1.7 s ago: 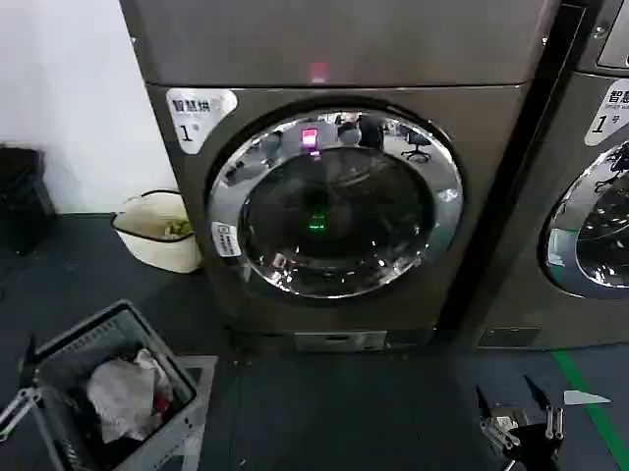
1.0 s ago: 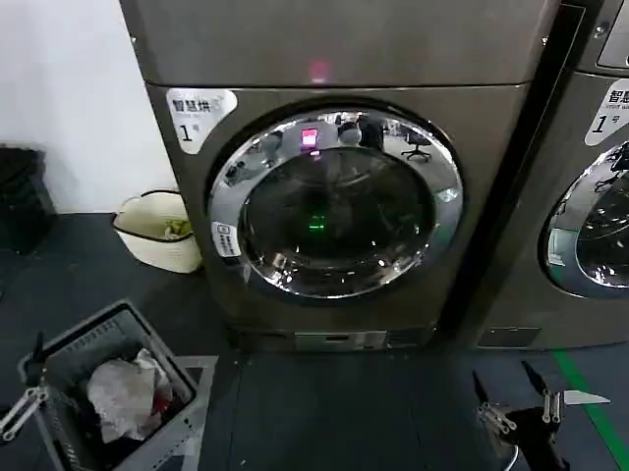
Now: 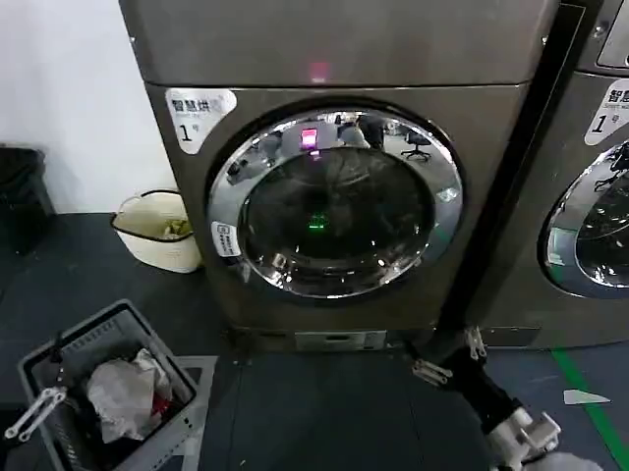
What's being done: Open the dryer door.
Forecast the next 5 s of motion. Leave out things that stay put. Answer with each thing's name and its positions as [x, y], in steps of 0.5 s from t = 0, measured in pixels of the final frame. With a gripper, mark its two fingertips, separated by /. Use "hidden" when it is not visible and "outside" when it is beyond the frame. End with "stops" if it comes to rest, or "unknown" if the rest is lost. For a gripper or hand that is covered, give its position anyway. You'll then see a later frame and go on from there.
right gripper: [403, 339]/[444, 309] [375, 318]/[414, 288] [348, 297]/[385, 268] [320, 280]/[355, 250] [293, 269]/[325, 235] [274, 264]/[306, 229] [252, 263]/[284, 227] [234, 262]/[267, 227] [224, 258]/[257, 223] [215, 260]/[246, 223] [208, 274]/[236, 231]

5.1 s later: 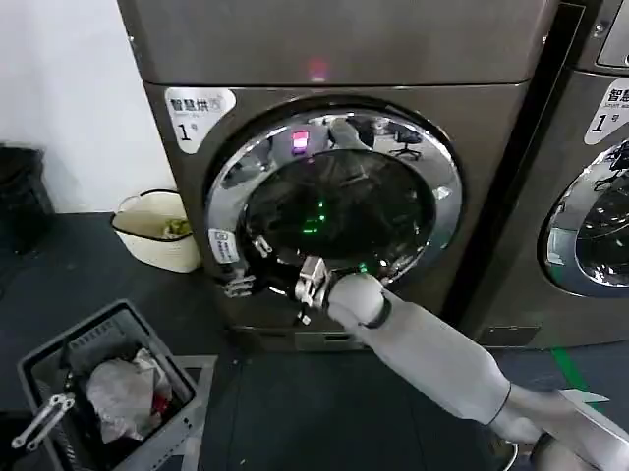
round chrome-rimmed glass dryer door: [334, 210] [332, 218] [329, 230] [331, 244] [342, 258] [352, 267] [361, 277] [405, 289] [473, 302] [541, 314] [558, 301]
left gripper: [0, 344]/[67, 339] [0, 333]/[70, 327] [0, 298]/[74, 296] [44, 253]/[113, 267] [129, 234]/[180, 266] [210, 240]/[248, 281] [283, 254]/[311, 298] [354, 272]/[375, 321] [424, 293]/[442, 348] [493, 315]/[509, 375] [530, 331]/[541, 388]
right gripper: [207, 277]/[234, 233] [205, 299]/[230, 249] [210, 329]/[230, 270] [228, 368]/[238, 297] [259, 396]/[258, 316] [307, 377]/[310, 304] [399, 347]/[423, 288] outside outside outside outside

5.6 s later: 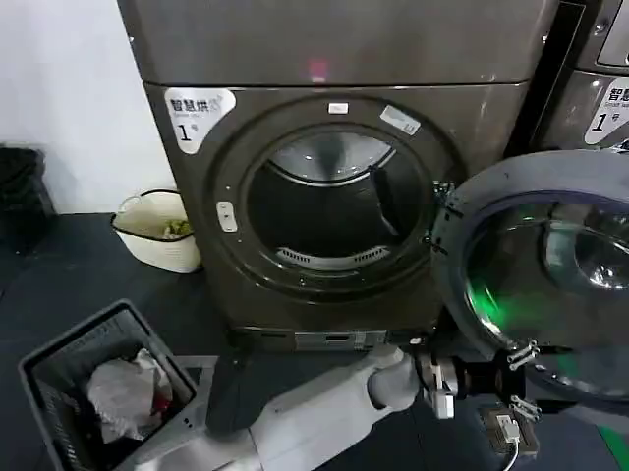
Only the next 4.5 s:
left gripper: [575, 349]/[580, 403] [522, 336]/[530, 391] [470, 323]/[479, 379] [399, 310]/[415, 364] [273, 296]/[303, 340] [203, 300]/[237, 336] [151, 340]/[183, 357] [134, 365]/[156, 388] [133, 377]/[147, 394] [134, 386]/[140, 393]

